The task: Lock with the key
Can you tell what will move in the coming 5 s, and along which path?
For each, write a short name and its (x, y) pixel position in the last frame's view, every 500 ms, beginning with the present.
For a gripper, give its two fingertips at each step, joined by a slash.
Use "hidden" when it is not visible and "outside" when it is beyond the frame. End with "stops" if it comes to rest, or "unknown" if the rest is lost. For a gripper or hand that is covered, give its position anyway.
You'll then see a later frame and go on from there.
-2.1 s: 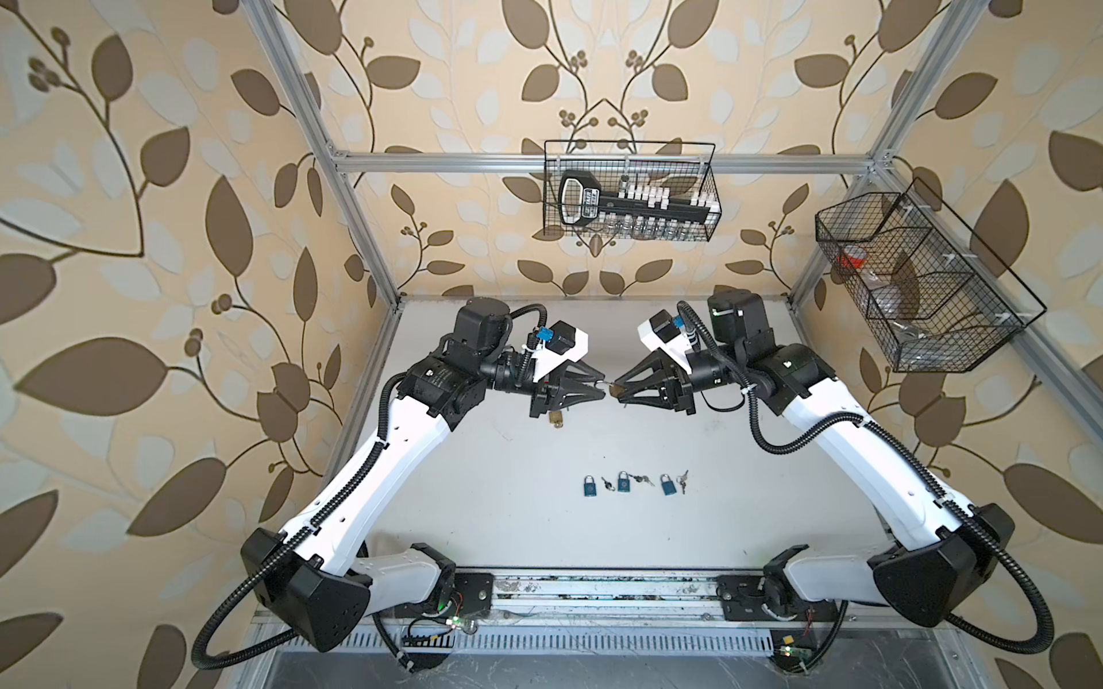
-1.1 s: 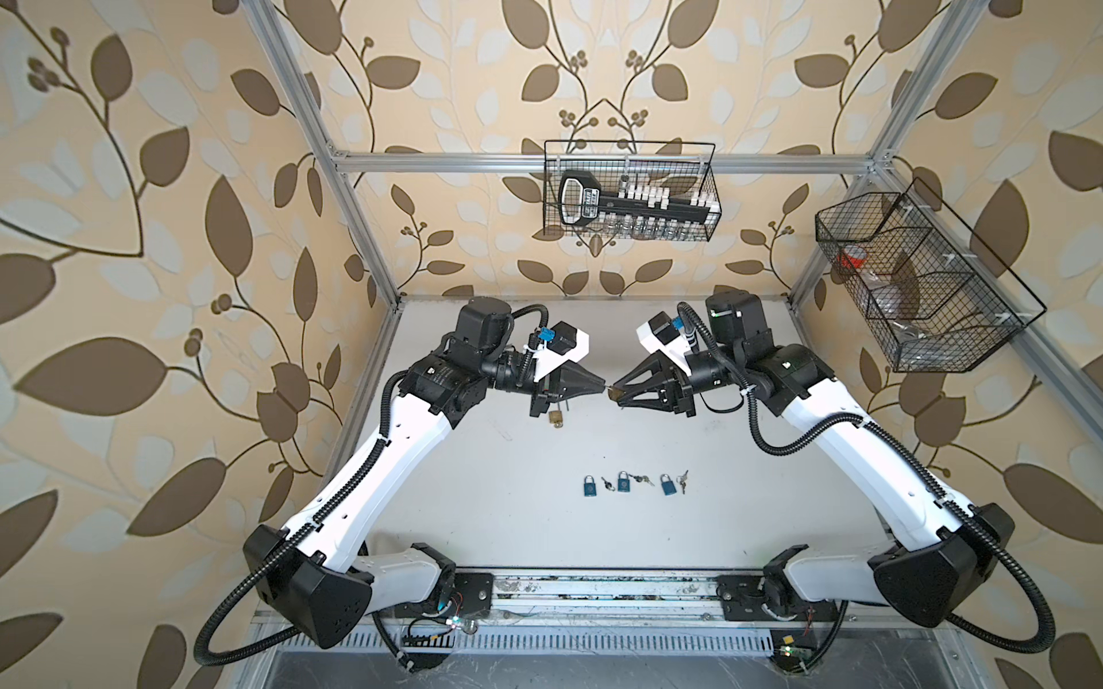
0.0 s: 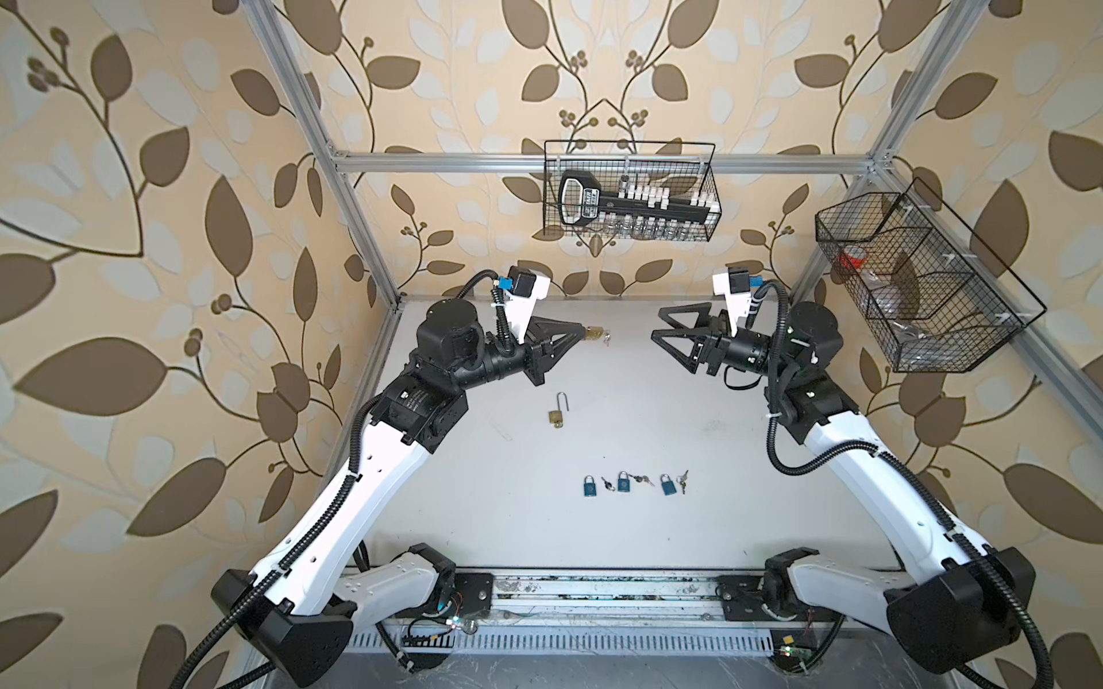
small brass padlock: (589, 332) (610, 331) (617, 334) (618, 336) (618, 337) (612, 339) (611, 337) (615, 338) (619, 349) (615, 360) (617, 363)
small brass padlock's keys: (607, 338) (629, 341) (638, 341) (639, 347) (638, 348) (635, 350) (634, 348) (634, 348) (635, 358) (632, 370) (637, 377)
left gripper: (584, 329)/(584, 334) (601, 326)/(601, 331) (608, 329)/(608, 334) (610, 329)/(610, 336) (609, 330)/(609, 336) (605, 332)/(605, 338) (604, 329)/(604, 336) (609, 331)/(609, 338) (614, 340)/(614, 347) (610, 351)/(610, 358) (610, 353)/(610, 360)
right gripper: (658, 312)/(651, 334) (639, 308)/(643, 339) (626, 319)/(629, 351) (623, 324)/(623, 344) (621, 328)/(621, 342) (618, 331)/(618, 343) (616, 329)/(616, 341) (615, 323)/(616, 338) (622, 325)/(625, 345) (634, 341)/(636, 360) (634, 346)/(636, 363)

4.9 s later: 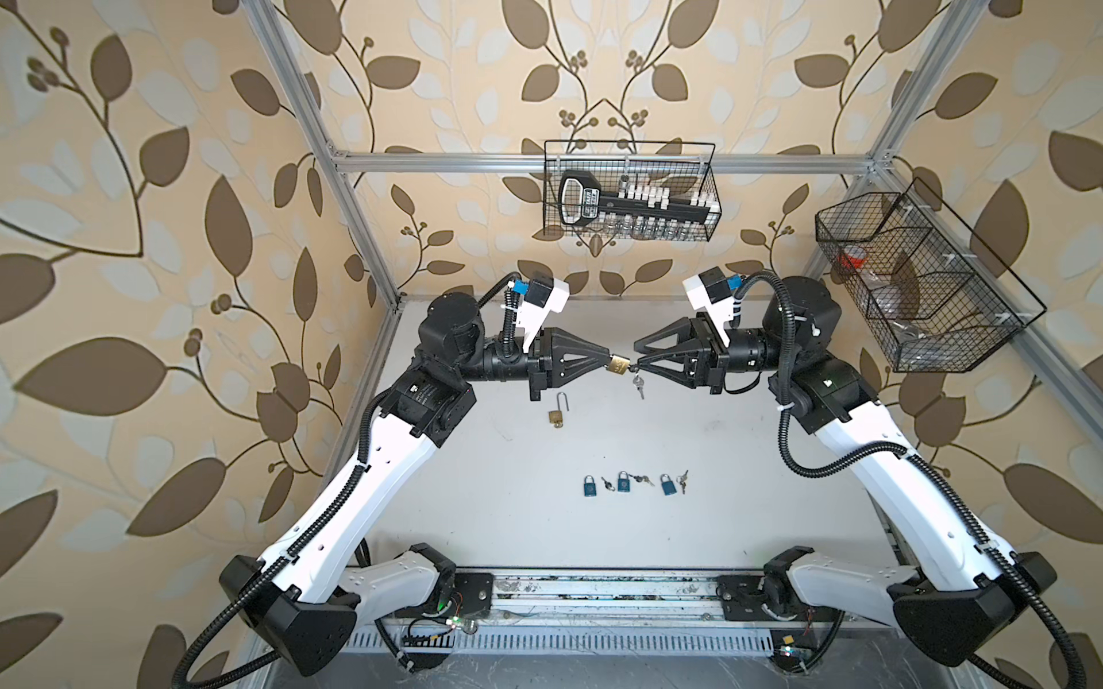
small brass padlock: (617, 363) (617, 363) (617, 363) (585, 346) (557, 403) (549, 468) (549, 487) (550, 494) stops
small brass padlock's keys: (638, 379) (632, 369) (636, 374) (640, 372) (641, 369) (644, 384) (645, 388) (646, 389) (646, 391) (630, 409) (578, 494)
left gripper: (610, 353)/(610, 360) (610, 353)/(610, 360) (610, 353)/(610, 360) (580, 337)/(580, 344) (557, 395)/(555, 400) (553, 462)/(548, 465) (554, 482)/(549, 483) (555, 489)/(550, 491) (558, 486)/(551, 488) (560, 450)/(551, 455) (515, 393)/(508, 402)
right gripper: (634, 344)/(636, 363) (631, 350)/(634, 362) (631, 357)/(632, 363) (639, 357)/(638, 363) (644, 357)/(642, 362) (646, 374)/(644, 380) (647, 380)/(645, 385) (648, 381)/(646, 386) (648, 381)/(646, 386) (632, 400)/(630, 405) (579, 487)/(578, 492)

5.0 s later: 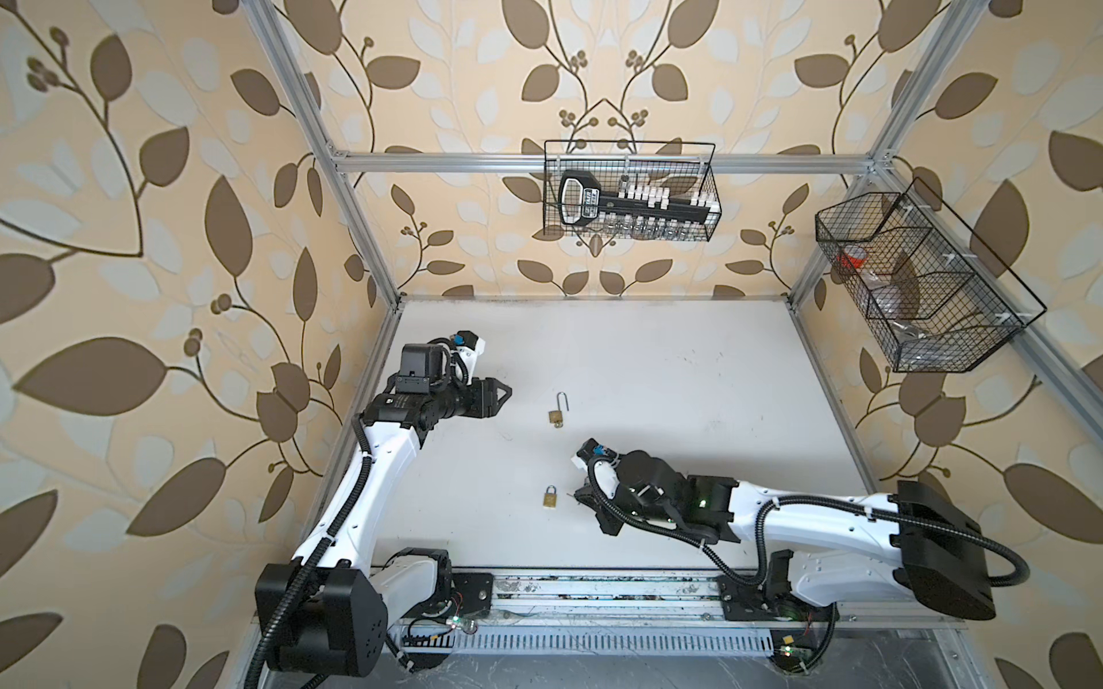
long-shackle brass padlock: (558, 410) (558, 410) (558, 410) (558, 410) (558, 410) hidden hidden hidden hidden (587, 357) (606, 330)
left gripper: (512, 389)/(505, 398) (512, 394)/(505, 401) (512, 394)/(505, 401) (512, 397)/(505, 404) (529, 398)/(522, 406) (483, 379)/(472, 388) (483, 382)/(472, 392) (484, 384)/(474, 394) (485, 378)/(478, 386) (494, 345)/(507, 353) (519, 308)/(549, 336)
right gripper: (576, 493)/(574, 498) (570, 500)/(569, 505) (566, 495)/(567, 500) (560, 492)/(568, 501) (557, 447)/(566, 459) (545, 416)/(555, 434) (545, 426)/(560, 434) (548, 428)/(558, 432) (552, 418)/(562, 422) (585, 364)/(588, 373) (610, 336)/(611, 347)

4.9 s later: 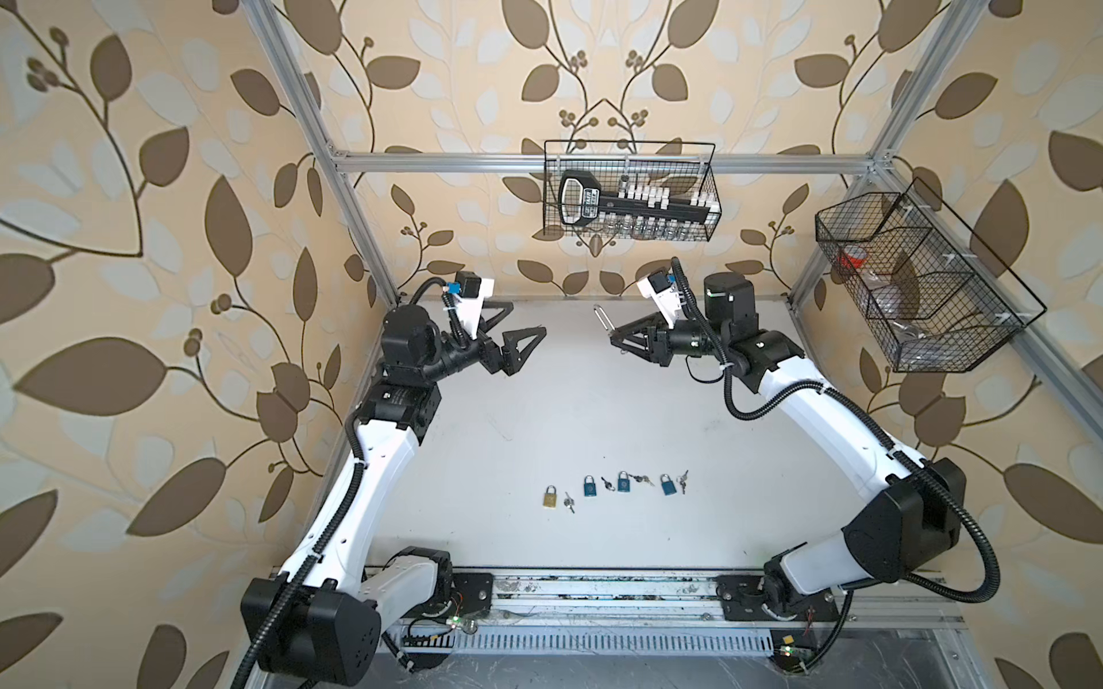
long-shackle brass padlock: (608, 326) (591, 357) (586, 375) (586, 379) (587, 367) (588, 345) (588, 330) (588, 332) (589, 337) (593, 347) (593, 348)
long-shackle padlock's keys: hidden hidden hidden hidden (610, 372) (615, 350) (619, 332) hidden hidden hidden hidden
left gripper: (514, 305)/(546, 331) (557, 332)/(567, 374) (573, 356)/(574, 383) (574, 366)/(574, 374) (573, 356)/(573, 361) (570, 337)/(570, 342) (570, 324)/(570, 331) (572, 323)/(576, 338) (573, 328)/(578, 349) (572, 337)/(577, 357) (572, 339)/(576, 353)
right gripper: (612, 332)/(612, 343) (601, 357)/(602, 374) (598, 373)/(601, 392) (597, 377)/(600, 396) (622, 330)/(616, 360) (615, 314)/(613, 348) (603, 313)/(605, 344) (601, 320)/(602, 341) (601, 328)/(601, 341) (605, 337)/(605, 349) (605, 339)/(605, 351)

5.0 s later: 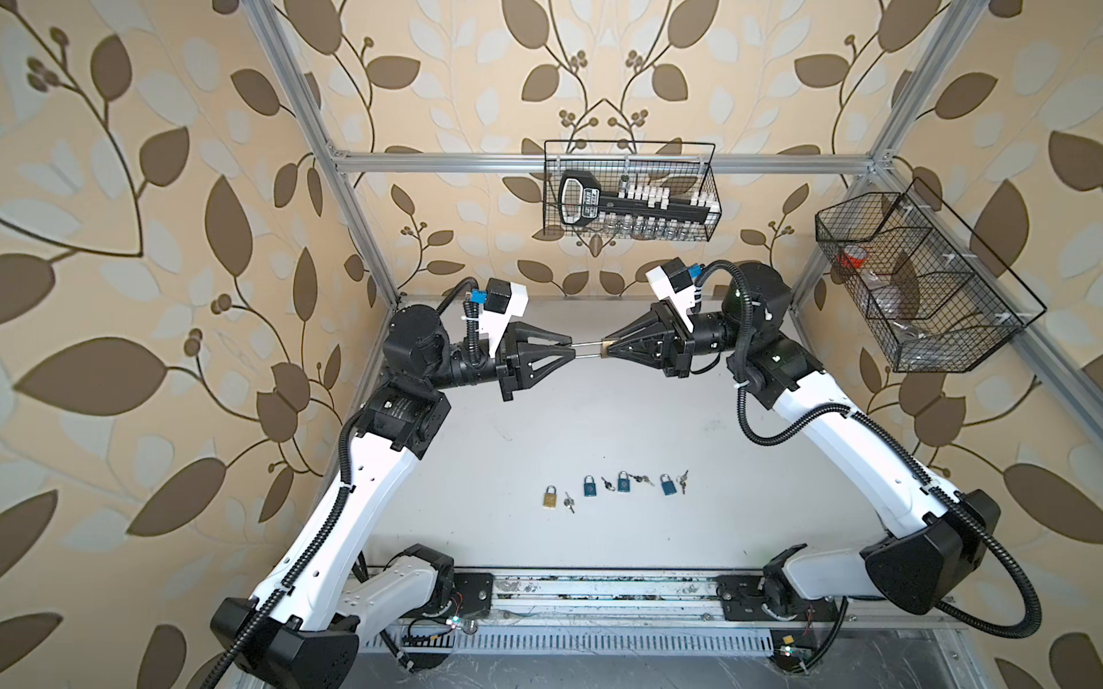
right gripper: (605, 339)/(605, 351) (605, 338)/(605, 350) (625, 318)/(629, 341) (640, 310)/(643, 331) (621, 324)/(626, 348) (617, 334)/(613, 354) (616, 335)/(612, 351) (615, 336)/(612, 350) (630, 327)/(630, 349) (630, 328)/(634, 350) (622, 337)/(625, 353)

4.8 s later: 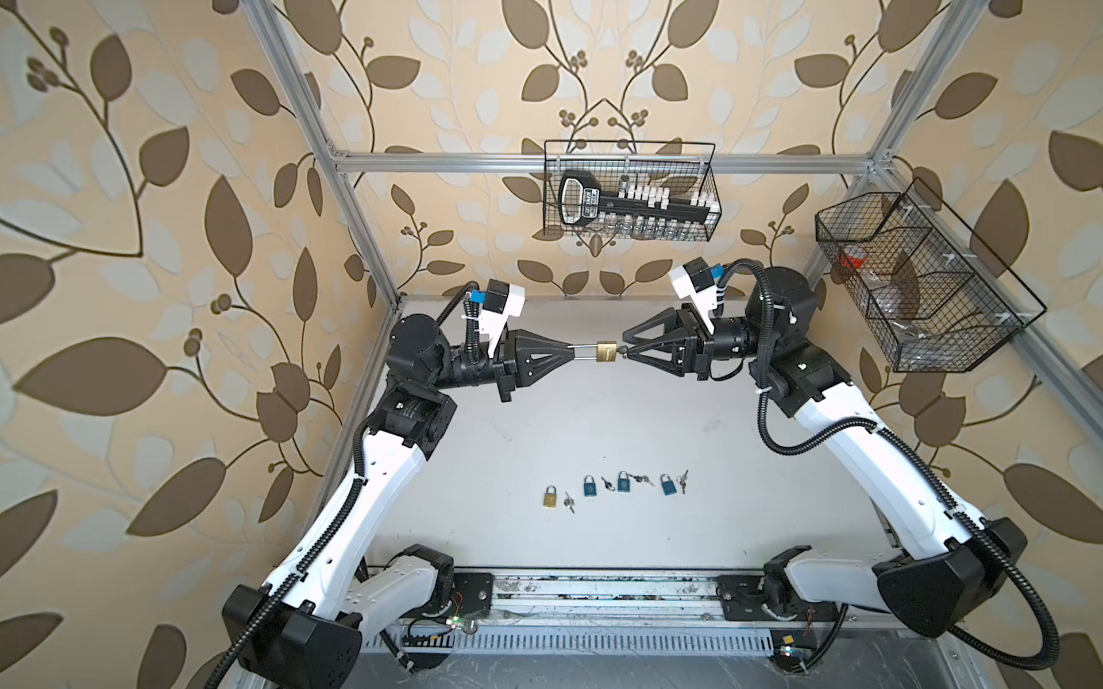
long-shackle brass padlock: (593, 351) (594, 353) (595, 355) (577, 364) (613, 417) (659, 436) (705, 454) (702, 463) stops
long-shackle padlock's keys: (624, 351) (624, 353) (624, 355) (656, 340) (721, 362) hidden hidden hidden hidden (723, 452) (713, 458)
left gripper: (576, 348)/(576, 355) (576, 350)/(576, 357) (576, 351)/(576, 358) (561, 361)/(561, 368) (607, 408)/(604, 414) (654, 426)/(650, 431) (702, 442)/(697, 445) (702, 450)/(696, 454) (705, 445)/(698, 450) (684, 420)/(676, 427) (616, 384)/(605, 393)
right gripper: (622, 334)/(627, 353) (621, 340)/(623, 352) (620, 344)/(620, 351) (661, 333)/(659, 339) (725, 358)/(723, 363) (744, 382)/(743, 387) (761, 405)/(759, 410) (755, 423)/(754, 428) (743, 437)/(741, 442) (726, 446)/(724, 451) (727, 444)/(726, 451)

